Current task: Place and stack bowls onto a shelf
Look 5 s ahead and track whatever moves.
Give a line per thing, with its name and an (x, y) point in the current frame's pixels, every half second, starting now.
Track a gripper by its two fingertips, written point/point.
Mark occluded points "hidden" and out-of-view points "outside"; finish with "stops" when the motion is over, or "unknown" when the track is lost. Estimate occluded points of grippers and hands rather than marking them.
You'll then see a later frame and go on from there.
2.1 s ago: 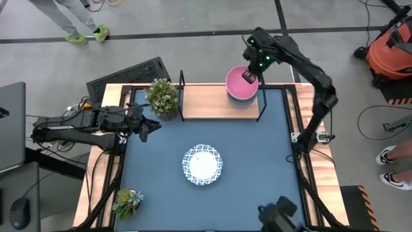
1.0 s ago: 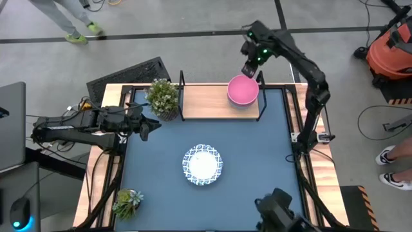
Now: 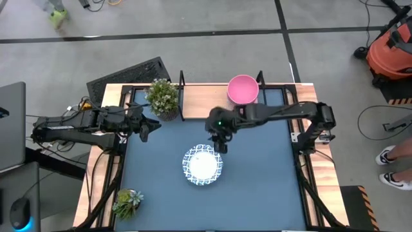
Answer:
blue and white patterned bowl: (203, 164) (203, 164) (203, 164) (202, 163) (199, 164) (197, 162) (194, 162) stops
blue and white patterned bowl: (203, 165) (203, 165) (203, 165) (202, 164) (199, 166) (197, 164) (194, 164) stops
blue and white patterned bowl: (203, 166) (203, 166) (203, 166) (202, 165) (199, 166) (197, 164) (194, 164) stops
blue and white patterned bowl: (203, 167) (203, 167) (203, 167) (202, 166) (199, 168) (197, 166) (194, 165) stops
robot's right gripper: (208, 139)/(209, 132) (210, 147)/(211, 142) (209, 148)/(210, 143) (207, 151)/(208, 146) (205, 147)/(205, 142) (205, 151)/(205, 146) stops

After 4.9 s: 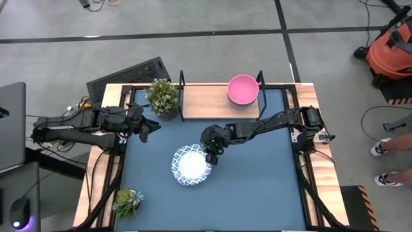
blue and white patterned bowl: (191, 164) (191, 164) (192, 164) (194, 163) (195, 148) (199, 122) (203, 102) stops
robot's right gripper: (203, 151)/(204, 146) (201, 151)/(202, 146) (201, 151)/(202, 147) (203, 149)/(203, 149) (199, 136)/(199, 136) (212, 96)/(212, 96) (214, 83)/(214, 83) (212, 86)/(213, 84) (207, 86)/(208, 79) (218, 149)/(214, 143) (213, 170)/(208, 164)

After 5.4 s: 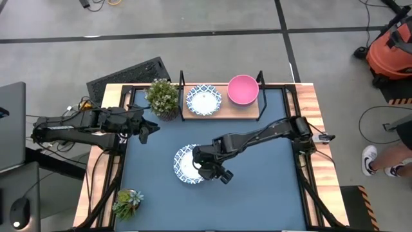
blue and white patterned bowl: (193, 164) (193, 164) (193, 162) (191, 157) (190, 152) (192, 139) (197, 121) (202, 103) (204, 96) stops
robot's right gripper: (209, 177)/(203, 171) (209, 177)/(204, 171) (208, 175)/(205, 171) (206, 172)/(206, 172) (203, 166)/(203, 166) (204, 141)/(204, 141) (212, 108)/(212, 108) (207, 95)/(207, 95) (206, 102)/(206, 102) (206, 105)/(206, 104) (205, 106)/(205, 104)

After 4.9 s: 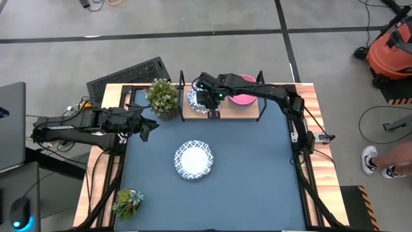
blue and white patterned bowl: (194, 159) (194, 159) (194, 159) (194, 159) (194, 159) (194, 159) (194, 158) (196, 152) (198, 129) (200, 106) (202, 89)
robot's right gripper: (205, 106)/(205, 104) (209, 114)/(208, 108) (207, 158)/(202, 152) (205, 171)/(201, 165) (202, 177)/(198, 171) (202, 177)/(199, 171) (200, 175)/(199, 172) (201, 171)/(201, 171) (198, 154)/(198, 154) (205, 120)/(205, 120) (201, 97)/(201, 97)

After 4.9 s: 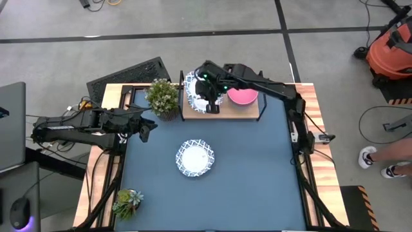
blue and white patterned bowl: (202, 88) (202, 93) (205, 96) stops
blue and white patterned bowl: (195, 158) (195, 158) (195, 158) (195, 158) (195, 158) (195, 158) (194, 156) (191, 150) (188, 145) (196, 109) (204, 92)
robot's right gripper: (202, 98)/(202, 98) (201, 102)/(201, 102) (203, 108)/(203, 108) (204, 109)/(204, 105) (203, 132)/(201, 125) (206, 168)/(202, 162) (207, 175)/(203, 169) (205, 172)/(204, 171) (201, 166)/(201, 166) (203, 124)/(203, 124) (206, 103)/(206, 103)

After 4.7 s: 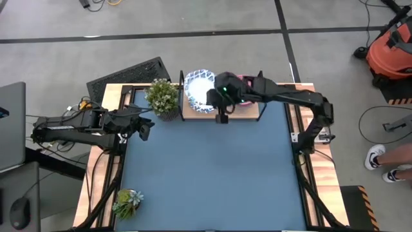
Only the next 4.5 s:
blue and white patterned bowl: (202, 87) (205, 96) stops
robot's left gripper: (152, 121)/(154, 124) (151, 120)/(154, 123) (151, 120)/(154, 122) (151, 119)/(154, 121) (153, 132)/(155, 134) (156, 116)/(158, 119) (151, 121)/(152, 125) (160, 132)/(160, 136) (161, 135)/(160, 138) (162, 138)/(161, 141)
robot's right gripper: (207, 105)/(207, 105) (206, 107)/(206, 107) (206, 108)/(206, 105) (205, 100)/(206, 91) (247, 90)/(249, 80) (258, 103)/(259, 94) (272, 113)/(273, 105) (268, 127)/(267, 120) (258, 135)/(257, 128) (258, 132)/(257, 126)

